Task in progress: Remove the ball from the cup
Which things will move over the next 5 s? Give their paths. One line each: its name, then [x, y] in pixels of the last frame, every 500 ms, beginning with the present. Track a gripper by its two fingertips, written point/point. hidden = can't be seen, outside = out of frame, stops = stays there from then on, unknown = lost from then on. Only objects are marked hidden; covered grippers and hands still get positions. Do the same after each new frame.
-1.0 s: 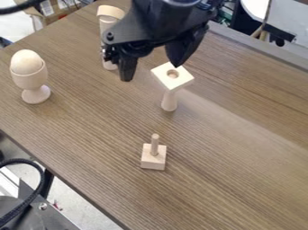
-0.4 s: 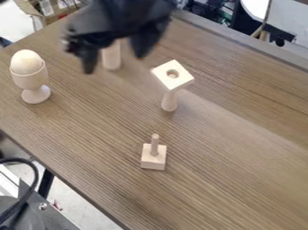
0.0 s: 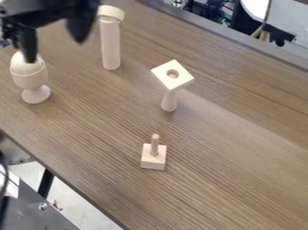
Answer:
wooden egg-shaped ball: [27, 66] [27, 66] [27, 66] [27, 66] [27, 66] [27, 67] [25, 68] [23, 69] [21, 70] [18, 48] [13, 29]
wooden egg cup: [31, 82] [31, 82] [31, 82] [31, 82] [31, 82] [31, 82] [29, 83] [27, 85] [25, 86] [21, 67] [18, 49]
black gripper: [30, 61]/[79, 42] [22, 53]/[63, 35] [5, 45]/[42, 23] [5, 53]/[41, 32] [4, 61]/[39, 42] [4, 68]/[38, 50] [8, 73]/[40, 56] [11, 78]/[42, 62] [14, 82]/[41, 66] [10, 63]/[37, 47] [4, 44]/[33, 25]

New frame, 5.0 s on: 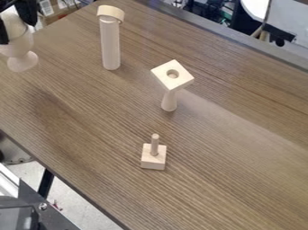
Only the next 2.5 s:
wooden egg-shaped ball: [13, 29] [19, 49] [19, 56] [19, 51] [11, 47] [16, 46]
wooden egg cup: [18, 49] [23, 67] [23, 73] [32, 71] [53, 75] [53, 75]
wooden ring: [111, 14] [111, 14] [111, 14] [116, 15] [140, 23] [144, 10]
black gripper: [4, 44]/[33, 25] [10, 61]/[39, 45] [10, 68]/[38, 50] [11, 66]/[38, 46] [2, 64]/[29, 42] [7, 63]/[36, 43]

